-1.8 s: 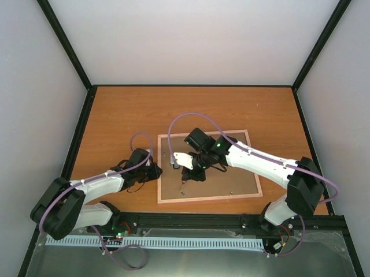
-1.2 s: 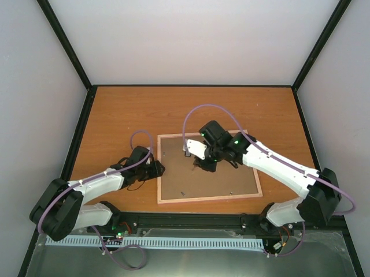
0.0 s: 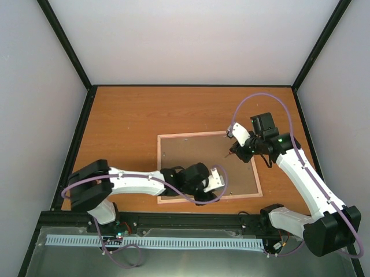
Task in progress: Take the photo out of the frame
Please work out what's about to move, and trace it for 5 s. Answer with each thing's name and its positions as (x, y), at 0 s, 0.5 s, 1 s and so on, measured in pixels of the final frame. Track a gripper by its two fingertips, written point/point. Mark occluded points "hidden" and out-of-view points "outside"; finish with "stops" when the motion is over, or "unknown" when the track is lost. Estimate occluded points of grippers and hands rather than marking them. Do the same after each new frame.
pink picture frame: (206, 165) (206, 165) (202, 163) (197, 160) (196, 161) (191, 161) stops
purple-handled screwdriver: (234, 151) (233, 152) (233, 153) (231, 156) (228, 162) (226, 169) (223, 173) (220, 175) (221, 175) (225, 175) (226, 175)
robot's left gripper: (215, 191)/(218, 200) (210, 194)/(212, 200) (201, 193)/(202, 195) (190, 185)/(193, 196) (205, 188)/(206, 196) (200, 193)/(200, 196) stops
robot's right gripper: (232, 149)/(234, 147) (231, 150)/(233, 148) (231, 150)/(233, 148) (229, 154)/(231, 151) (228, 158)/(229, 156) (227, 166)/(228, 163) (222, 171)/(223, 168) (219, 173)/(219, 170) (219, 173)/(220, 170) (222, 172)/(222, 169) (225, 174)/(226, 171)

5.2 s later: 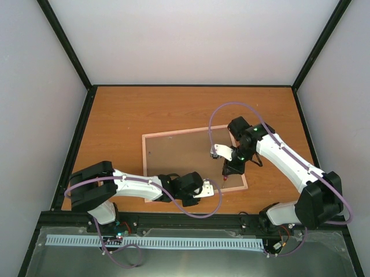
purple-handled screwdriver: (225, 175) (223, 174) (213, 169) (217, 170) (222, 173) (221, 174) (219, 171) (217, 168) (220, 171) stops
robot's right gripper: (224, 174)/(225, 171) (220, 172)/(221, 169) (212, 167)/(212, 164) (214, 167)/(215, 164) (220, 171)/(221, 168) (220, 172)/(220, 169) (216, 168)/(216, 165) (215, 166)/(215, 163) (219, 167)/(220, 164) stops

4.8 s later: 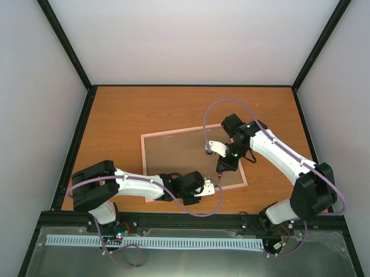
purple-handled screwdriver: (220, 174) (217, 167) (214, 160) (227, 149) (252, 142) (264, 146) (265, 158) (265, 158) (264, 156) (259, 160) (259, 160)
robot's left gripper: (200, 190)/(200, 193) (200, 189)/(201, 192) (200, 189)/(201, 192) (199, 189)/(200, 193) (192, 137)/(207, 152) (166, 125)/(184, 133) (164, 123)/(182, 131) (163, 123)/(181, 131) (163, 123)/(181, 132) (163, 123)/(181, 132) (176, 132)/(190, 141)
robot's right gripper: (218, 170)/(218, 168) (217, 167)/(218, 164) (212, 157)/(213, 154) (225, 147)/(226, 144) (254, 138)/(256, 136) (266, 136)/(269, 134) (262, 146)/(264, 143) (260, 158)/(261, 151) (260, 169)/(261, 157) (263, 179)/(265, 161) (248, 152)/(256, 140)

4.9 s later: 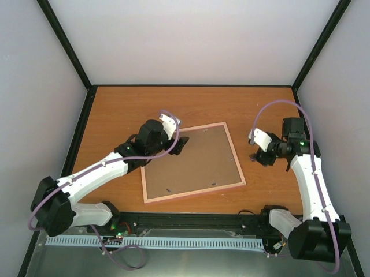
pink picture frame: (188, 160) (188, 160) (188, 160) (188, 160) (188, 160) (187, 159) (188, 152) (192, 149) (192, 149) (191, 148) (191, 141)
robot's left gripper: (173, 128)/(188, 138) (188, 145)/(196, 154) (204, 181)/(207, 193) (196, 186)/(199, 194) (196, 188)/(198, 193) (198, 188)/(199, 191) (202, 173)/(203, 176) (207, 170)/(208, 172) (208, 166)/(209, 169) (206, 163)/(207, 166) (183, 114)/(199, 129)
robot's right gripper: (251, 156)/(259, 142) (250, 153)/(258, 144) (244, 151)/(251, 144) (234, 148)/(242, 142) (234, 150)/(241, 144) (237, 154)/(245, 144) (244, 177)/(247, 159) (239, 167)/(237, 150) (228, 159)/(225, 148) (225, 153)/(224, 149) (223, 144)/(222, 140)

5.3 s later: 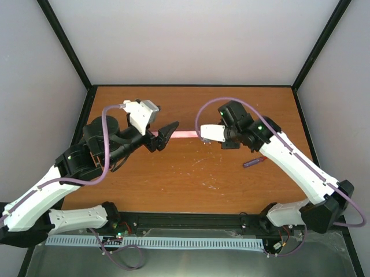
pink picture frame: (191, 134) (188, 114) (199, 94) (212, 113) (212, 126) (204, 131) (202, 136) (203, 139) (202, 139) (201, 140) (197, 139)
sunset photo with white border: hidden (187, 117) (198, 95) (211, 114) (211, 126) (204, 131) (202, 136) (202, 140) stops
robot's left gripper: (160, 108)/(178, 123) (158, 116)/(175, 131) (161, 120)/(178, 134) (163, 131)/(184, 141) (158, 139)/(177, 142) (158, 142)/(177, 145) (150, 150)/(167, 147) (159, 151)/(171, 149) (165, 149)/(170, 148) (165, 148)/(170, 148) (162, 145)/(166, 144)
robot's right gripper: (220, 135)/(220, 131) (217, 126)/(218, 121) (227, 111)/(230, 108) (233, 120)/(236, 120) (234, 135)/(235, 137) (227, 141)/(228, 142) (224, 147)/(225, 149) (226, 155)/(230, 157) (231, 150)/(238, 152) (240, 139)/(248, 139) (242, 134)/(251, 133)

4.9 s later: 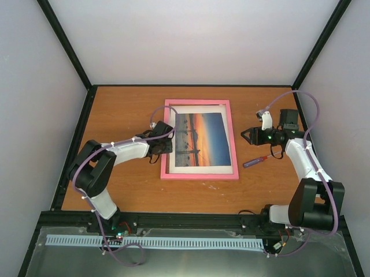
pink picture frame: (198, 139) (186, 137) (173, 134) (160, 136) (156, 136) (156, 136) (156, 136) (159, 132) (150, 135) (140, 133) (131, 131)
robot's left gripper: (162, 146)/(167, 145) (148, 136)/(152, 136) (138, 133)/(142, 133) (125, 141)/(130, 141) (108, 138)/(120, 137) (167, 129)/(178, 129) (182, 143)/(192, 143) (189, 143)/(196, 143) (173, 149)/(177, 149) (157, 148)/(161, 148) (154, 141)/(162, 141)

